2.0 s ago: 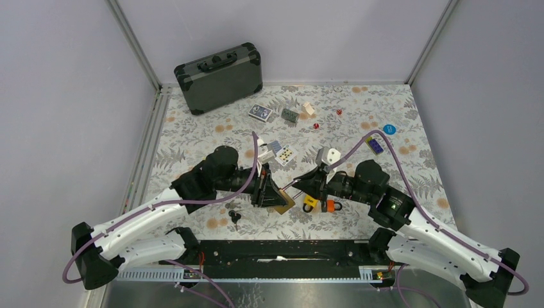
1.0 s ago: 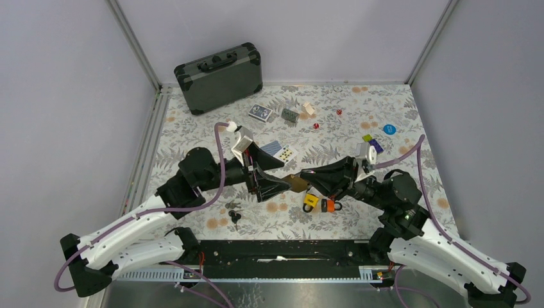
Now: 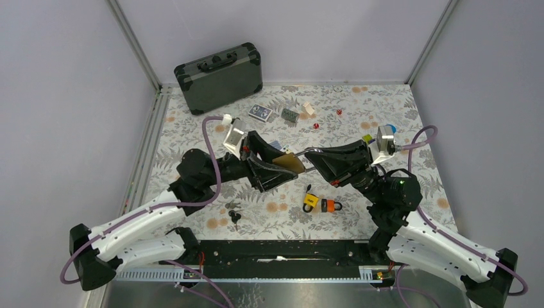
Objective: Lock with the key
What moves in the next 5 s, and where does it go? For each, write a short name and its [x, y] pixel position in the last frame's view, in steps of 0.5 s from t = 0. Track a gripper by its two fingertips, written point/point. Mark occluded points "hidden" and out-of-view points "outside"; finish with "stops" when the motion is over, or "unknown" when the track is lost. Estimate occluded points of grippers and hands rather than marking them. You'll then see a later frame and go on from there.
large brass padlock: [293, 163] [295, 162] [299, 160] [300, 159] [302, 159] [298, 166] [293, 170] [287, 172] stops
robot's left gripper: [297, 160]/[298, 173] [303, 160]/[303, 170] [310, 160]/[310, 169] [311, 159]/[311, 170] [316, 163]/[316, 167] [311, 172]/[311, 175] [292, 175]/[294, 179] [287, 180]/[289, 183] stops
robot's right gripper: [307, 150]/[308, 148] [311, 148]/[311, 146] [311, 149]/[311, 147] [317, 146]/[317, 145] [315, 144]/[315, 142] [321, 155]/[327, 138] [301, 162]/[313, 146] [297, 171]/[306, 159] [298, 165]/[303, 158] [296, 165]/[301, 159] [296, 166]/[298, 163]

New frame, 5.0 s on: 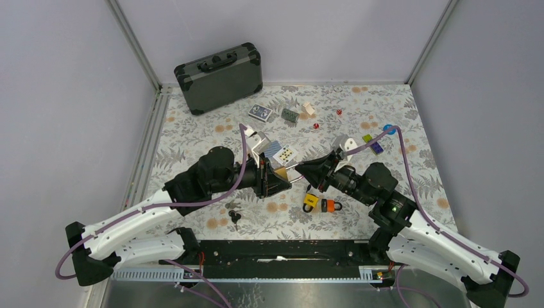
large brass padlock: [285, 174] [285, 174] [283, 174] [282, 174] [281, 176] [278, 180] [276, 185] [274, 191] [277, 193] [290, 189] [300, 186]
robot's left gripper: [289, 181]/[291, 184] [288, 181]/[291, 183] [287, 181]/[290, 183] [287, 181]/[289, 183] [285, 183]/[288, 186] [282, 188]/[285, 191] [279, 192]/[282, 194] [274, 201]/[278, 204] [283, 196]/[286, 198] [289, 162]/[299, 175] [278, 157]/[289, 171]
robot's right gripper: [296, 166]/[298, 163] [295, 166]/[297, 164] [292, 167]/[294, 165] [287, 168]/[289, 166] [285, 171]/[287, 169] [281, 176]/[283, 174] [277, 180]/[280, 178] [272, 190]/[274, 188] [283, 182]/[286, 181] [302, 176]/[304, 175] [308, 177]/[309, 176]

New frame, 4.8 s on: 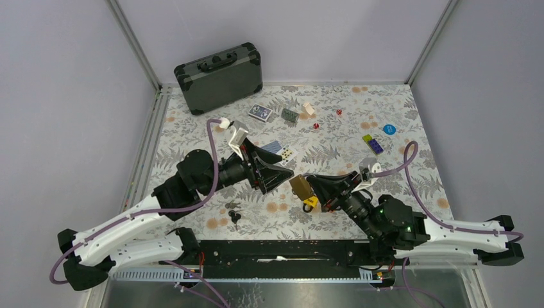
large brass padlock: [303, 186] [296, 186] [303, 174] [300, 168] [299, 169] [299, 172] [300, 173] [301, 174] [314, 166] [312, 173] [311, 193]
small silver key: [292, 193] [289, 195] [297, 184] [289, 179] [286, 179] [286, 181] [287, 184] [287, 185] [285, 191] [267, 188] hidden
robot's left gripper: [283, 158]/[293, 171] [269, 160]/[281, 174] [264, 165]/[276, 177] [269, 169]/[277, 178] [281, 174]/[285, 184] [287, 178]/[289, 183] [290, 182]/[290, 183] [286, 183]/[286, 184] [284, 195]/[284, 195] [268, 185]/[269, 186] [236, 205]/[236, 204]
robot's right gripper: [307, 176]/[309, 175] [295, 179]/[297, 178] [306, 155]/[307, 155] [307, 150]/[307, 149] [313, 153]/[313, 152] [310, 154]/[310, 153] [311, 155]/[311, 153] [313, 155]/[314, 154] [326, 148]/[327, 147] [314, 154]/[315, 153] [313, 181]/[314, 181]

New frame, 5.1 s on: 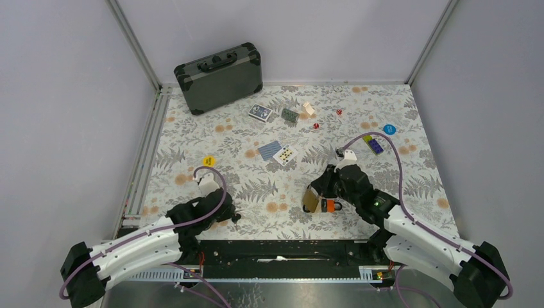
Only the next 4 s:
large brass padlock: [311, 198] [307, 198] [307, 196] [302, 194] [298, 194] stops
robot's left gripper: [233, 207]/[234, 206] [223, 211]/[236, 205] [217, 205]/[235, 198] [215, 204]/[235, 196] [212, 187]/[236, 179] [192, 175]/[217, 166] [187, 181]/[212, 173] stops
robot's right gripper: [312, 182]/[313, 182] [308, 181]/[309, 181] [311, 180]/[312, 180] [315, 172]/[323, 175] [313, 163]/[330, 166] [331, 163]/[350, 172] [341, 173]/[362, 184] [349, 170]/[370, 180] [349, 169]/[369, 179]

